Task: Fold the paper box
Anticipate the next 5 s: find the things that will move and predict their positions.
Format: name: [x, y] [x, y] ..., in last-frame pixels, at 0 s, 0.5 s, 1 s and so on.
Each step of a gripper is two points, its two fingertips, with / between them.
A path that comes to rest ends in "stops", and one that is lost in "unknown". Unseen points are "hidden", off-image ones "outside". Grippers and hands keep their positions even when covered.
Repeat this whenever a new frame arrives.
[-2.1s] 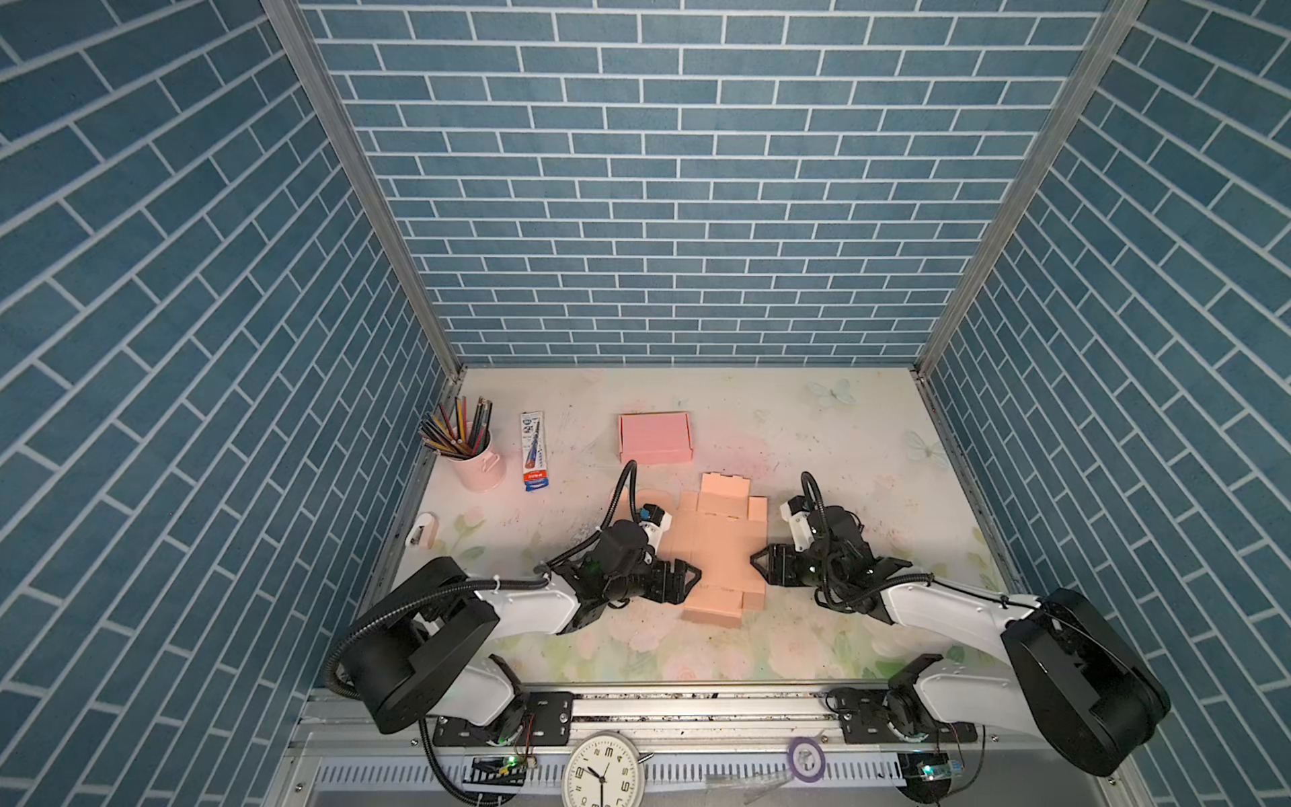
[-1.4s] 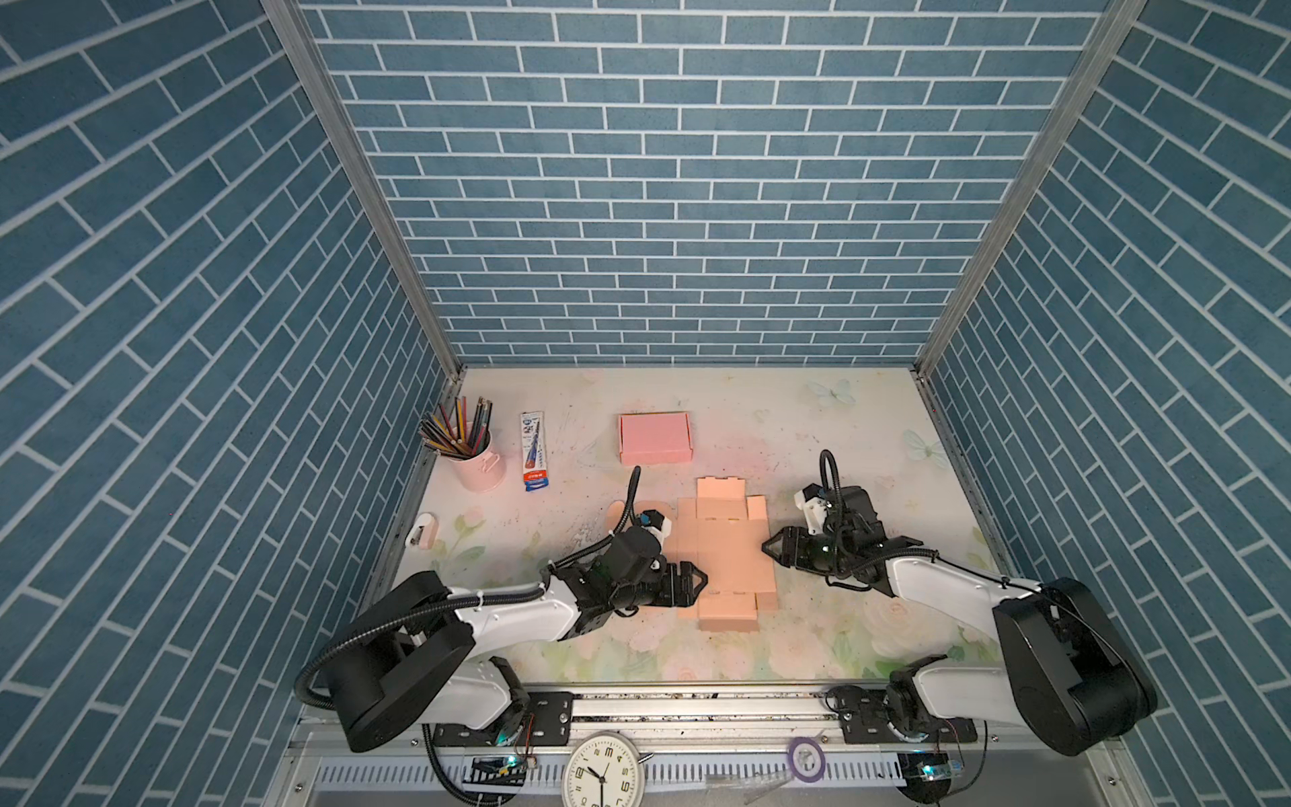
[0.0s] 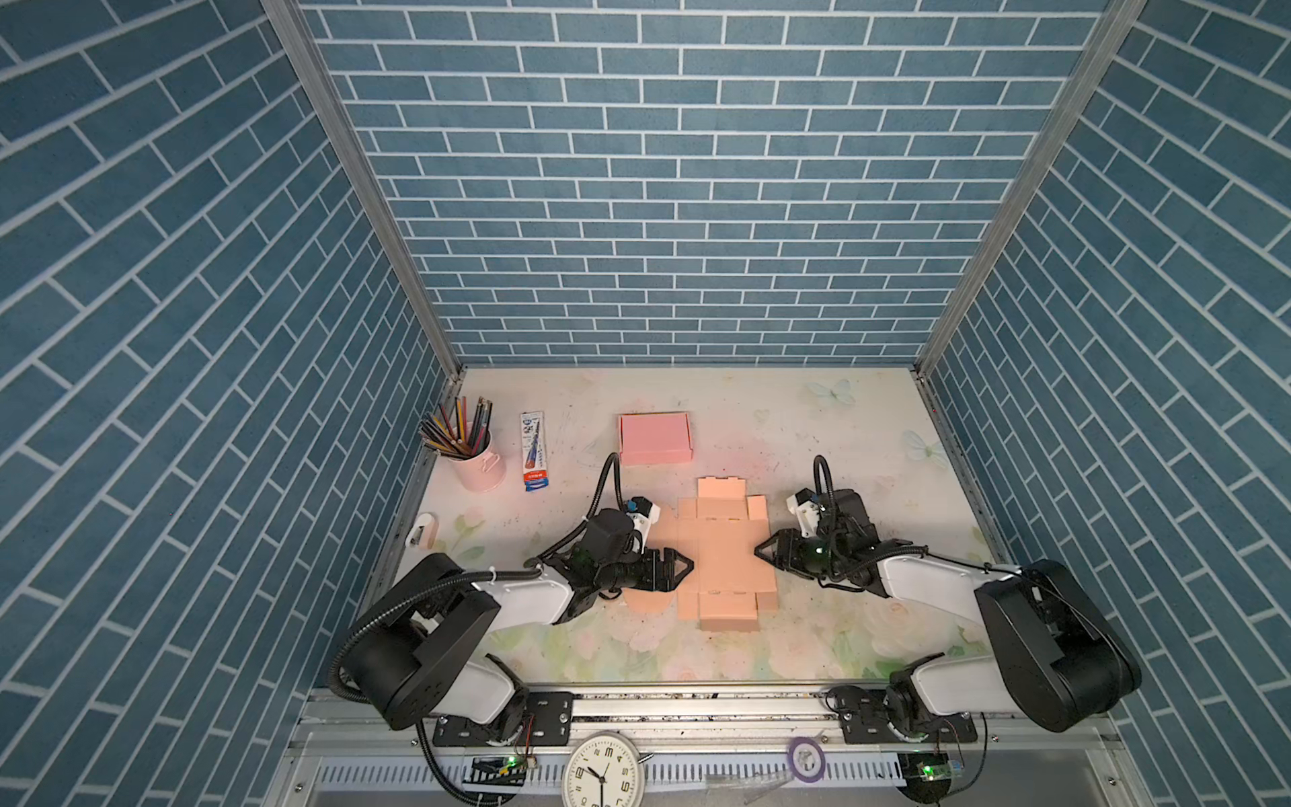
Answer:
salmon paper box blank: [702, 553] [702, 555] [702, 557] [702, 564] [702, 570] stops
robot's left gripper: [661, 563]/[692, 567] [664, 565]/[694, 569] [659, 571]/[690, 575] [679, 538]/[701, 542] [702, 502]/[703, 502] [716, 478]/[716, 478] [726, 485]/[726, 485] [729, 503]/[730, 503] [711, 513]/[712, 513] [658, 520]/[682, 521] [658, 522]/[688, 523]

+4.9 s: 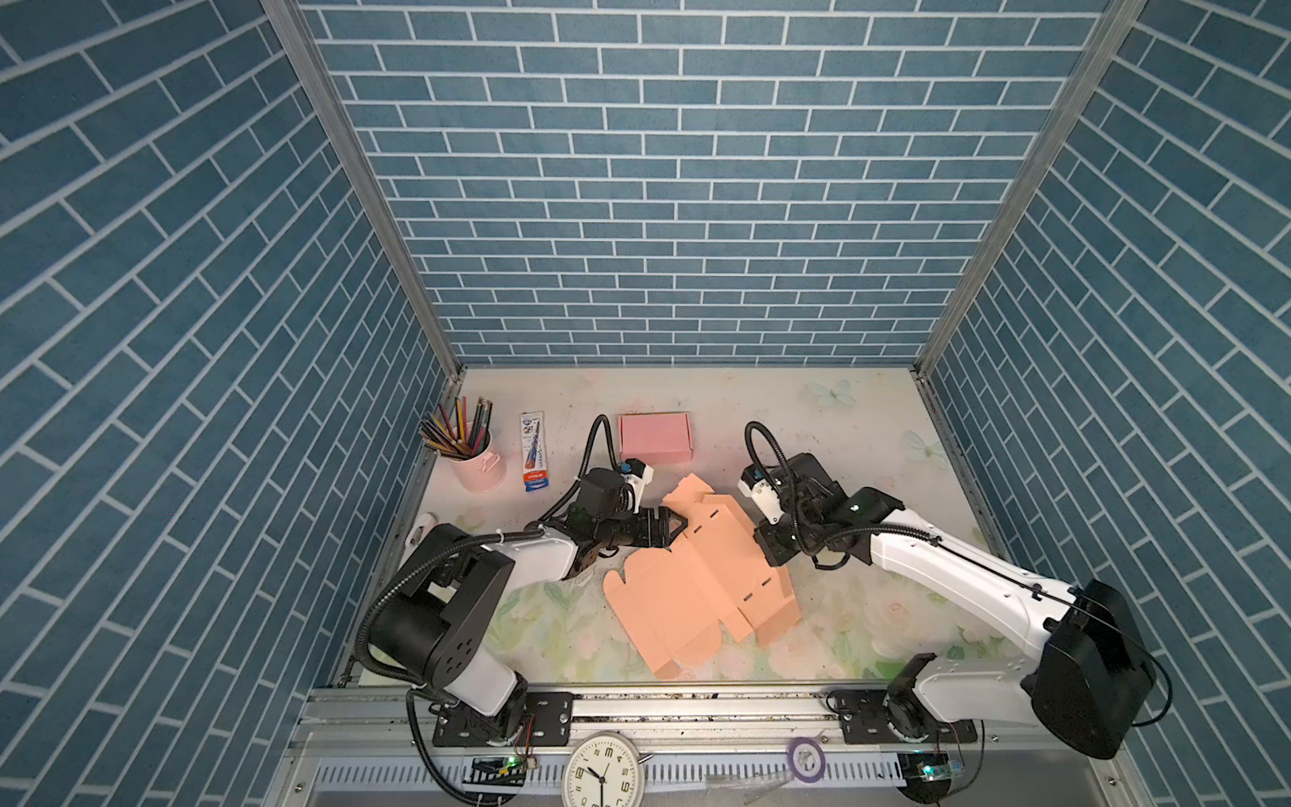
salmon paper box blank: [704, 579] [704, 579] [704, 577] [707, 579] [712, 579] [722, 580] stops
robot's left gripper: [656, 521]/[686, 522] [668, 525]/[697, 529] [677, 534]/[703, 539] [685, 540]/[708, 545] [678, 523]/[695, 526] [648, 486]/[664, 483] [652, 486]/[668, 482] [654, 495]/[670, 492] [648, 496]/[663, 492] [663, 508]/[678, 505] [668, 518]/[683, 517]
robot's right gripper: [756, 538]/[757, 537] [756, 538]/[757, 537] [755, 536]/[756, 535] [757, 537]/[758, 536] [758, 532]/[759, 531] [761, 529]/[762, 528] [763, 526]/[763, 524] [758, 522]/[758, 521] [757, 520]/[758, 519] [754, 517]/[754, 516] [751, 512]/[751, 510]

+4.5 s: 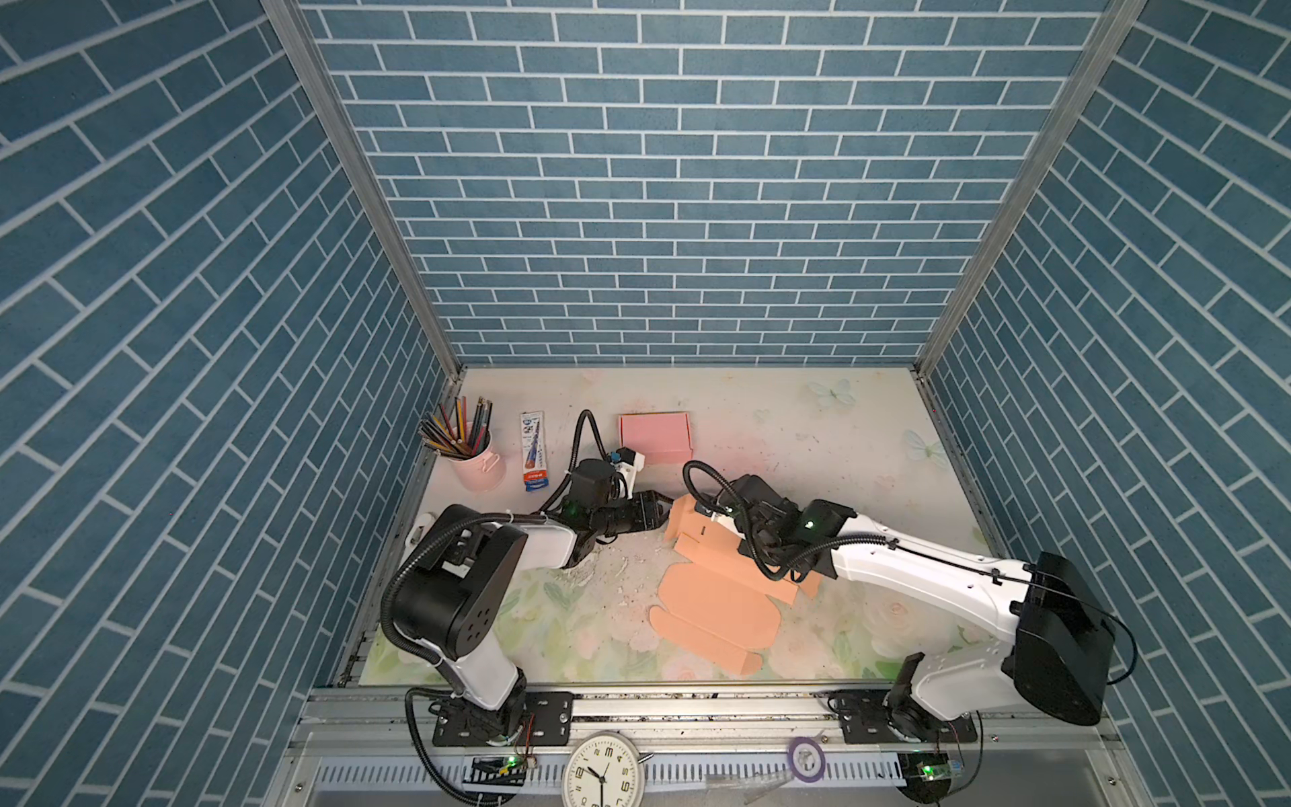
salmon paper box blank: [728, 583] [729, 587] [730, 590] [729, 593] [727, 595] [721, 600] stops
robot's left gripper: [663, 508]/[678, 505] [668, 518]/[683, 517] [672, 530]/[688, 531] [676, 541]/[692, 545] [683, 545]/[698, 553] [686, 539]/[696, 545] [683, 540]/[689, 543] [681, 538]/[685, 540] [680, 538]/[684, 540] [696, 531]/[699, 533] [698, 530]/[701, 533]
robot's right gripper: [754, 517]/[754, 516] [751, 512]/[751, 510] [748, 519]/[748, 518] [742, 526]/[742, 525] [737, 529]/[737, 528] [735, 536]/[735, 535] [729, 543]/[730, 539] [715, 559]/[723, 542] [727, 500]/[746, 487] [709, 510]/[724, 505] [708, 521]/[717, 519]

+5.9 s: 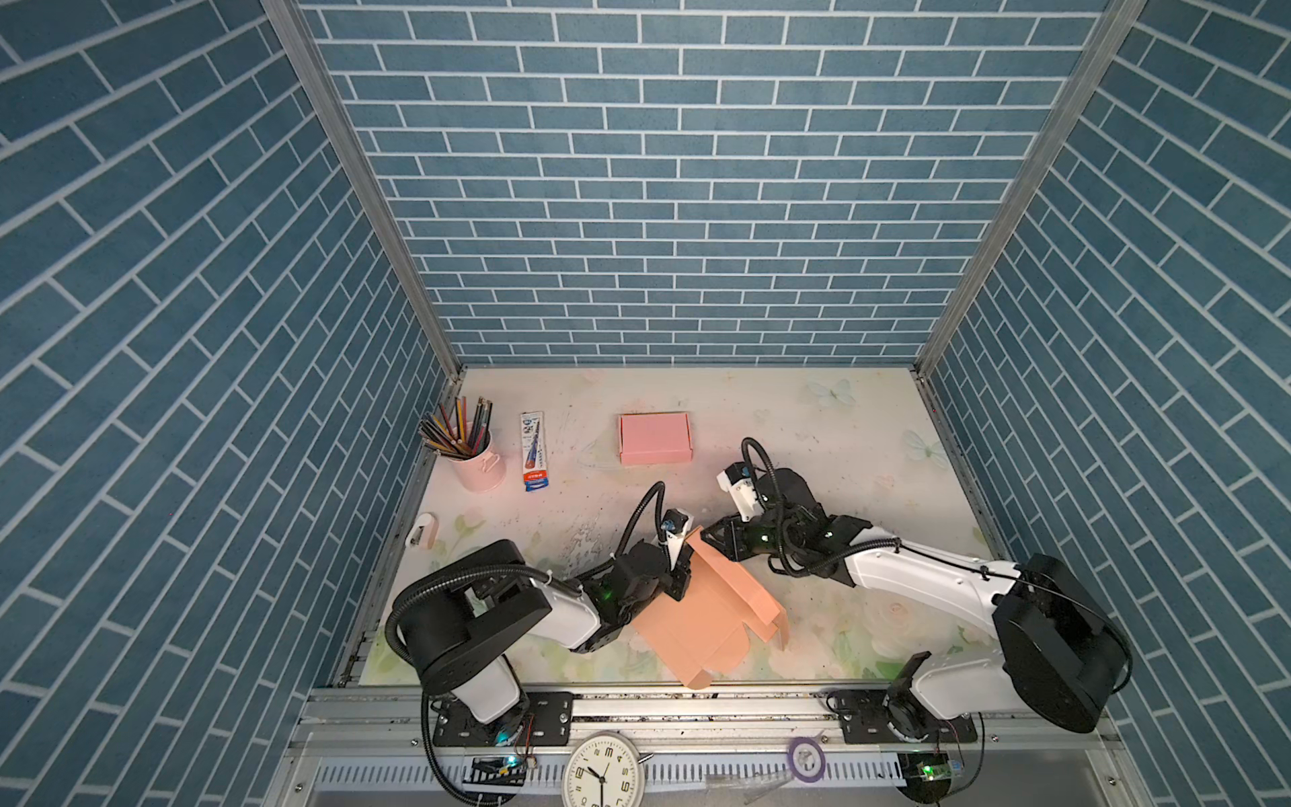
robot's right gripper: [703, 536]/[709, 534] [703, 537]/[710, 536] [706, 536]/[713, 535] [707, 537]/[716, 536] [722, 534]/[734, 532] [761, 515]/[770, 516] [740, 536]/[745, 536] [710, 551]/[714, 550] [706, 554]/[709, 553] [711, 553]/[715, 552] [719, 544]/[723, 544]

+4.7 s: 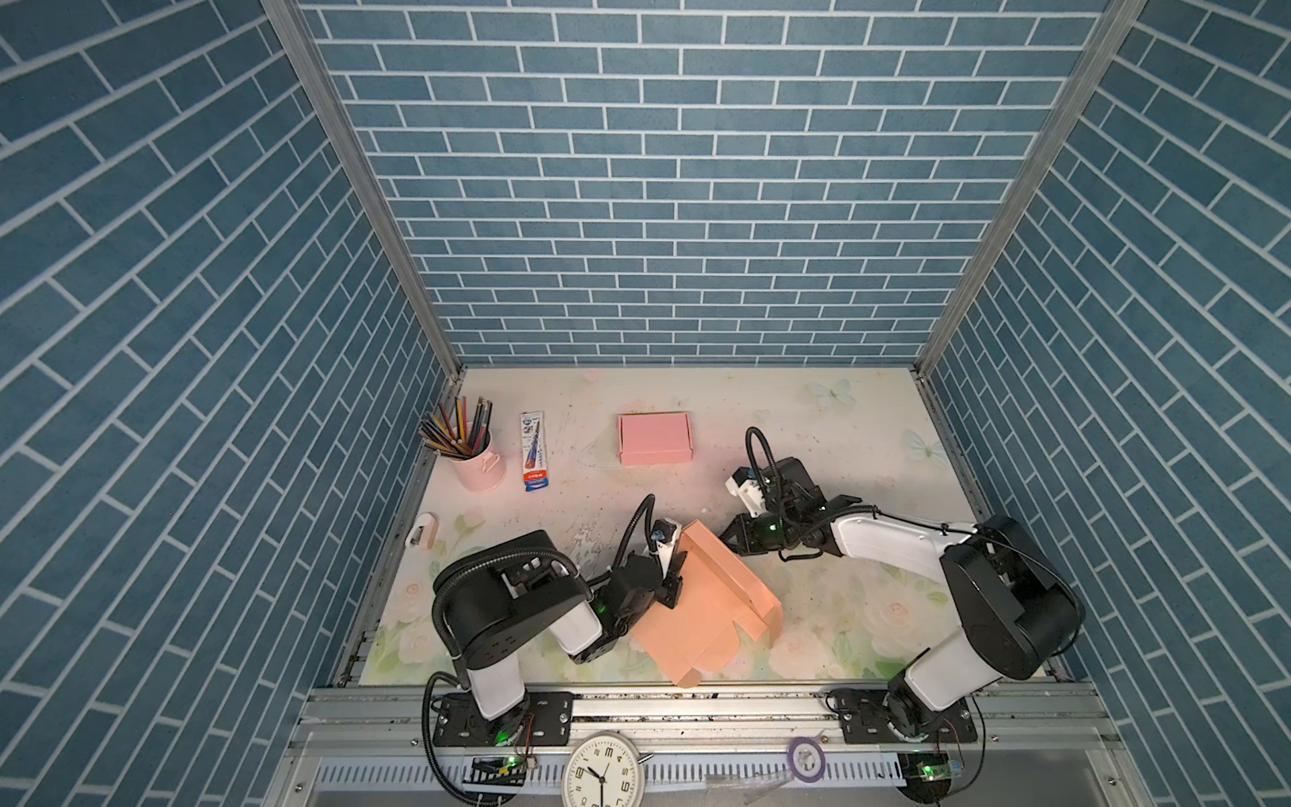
salmon paper box blank: [704, 603] [704, 603] [710, 601] [705, 586] [700, 571] [698, 567] [698, 567] [698, 559] [687, 533] [674, 508] [678, 510]
robot's left gripper: [674, 548]/[685, 554] [682, 536]/[692, 542] [684, 536]/[689, 539] [675, 530]/[679, 531] [657, 522]/[661, 522] [656, 521]/[660, 521] [657, 520]/[660, 520] [656, 513]/[659, 514] [637, 492]/[640, 491] [629, 478]/[632, 478] [636, 479]/[638, 479]
robot's right gripper: [717, 544]/[721, 544] [719, 545]/[723, 544] [721, 539]/[725, 539] [742, 477]/[748, 476] [753, 487]/[754, 487] [750, 497]/[750, 497] [737, 517]/[738, 516] [734, 510]/[735, 510] [747, 500]/[762, 491] [759, 492]/[773, 484] [739, 500]/[751, 487]

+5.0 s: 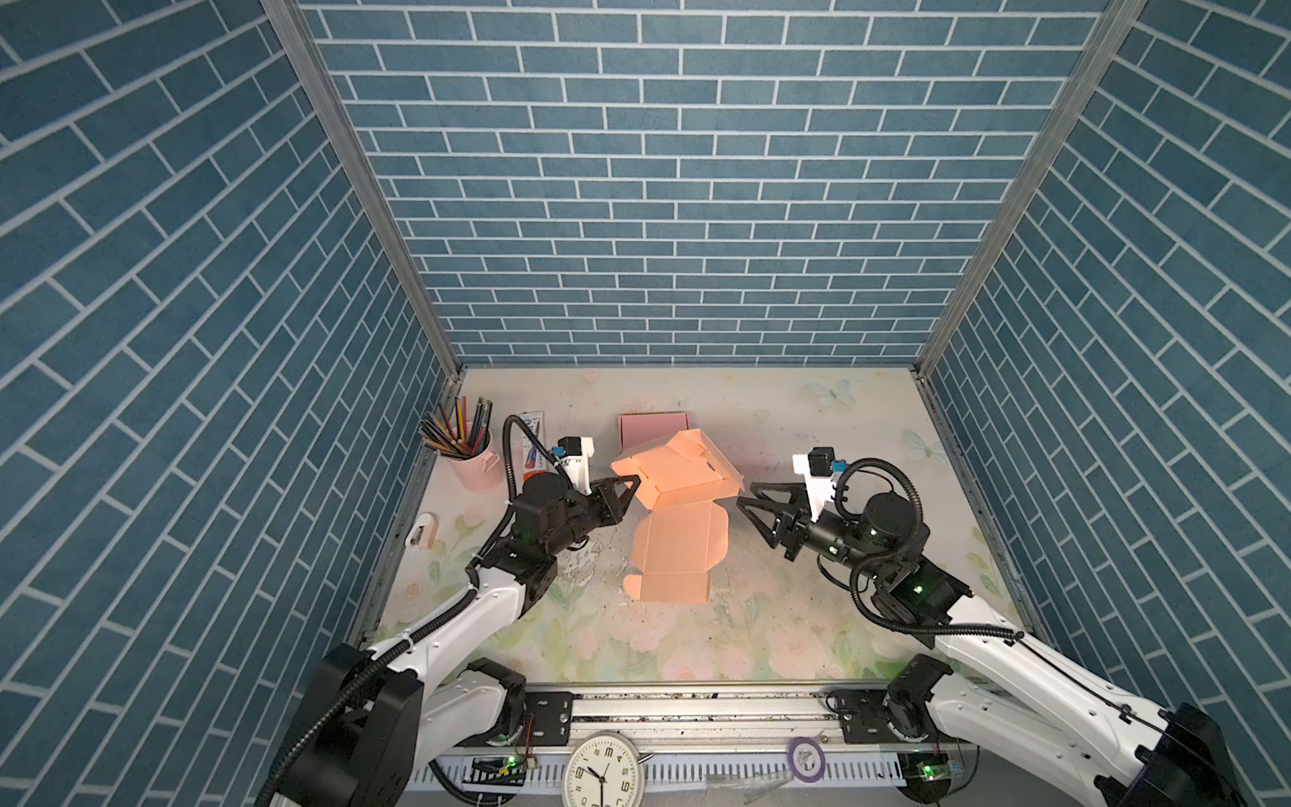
robot's right gripper: [739, 500]/[751, 487] [732, 486]/[748, 472] [744, 478]/[758, 471] [748, 477]/[762, 473] [752, 476]/[766, 473] [748, 486]/[763, 480] [746, 509]/[760, 497] [730, 510]/[743, 496] [727, 502]/[738, 488] [720, 497]/[731, 486] [715, 496]/[727, 486]

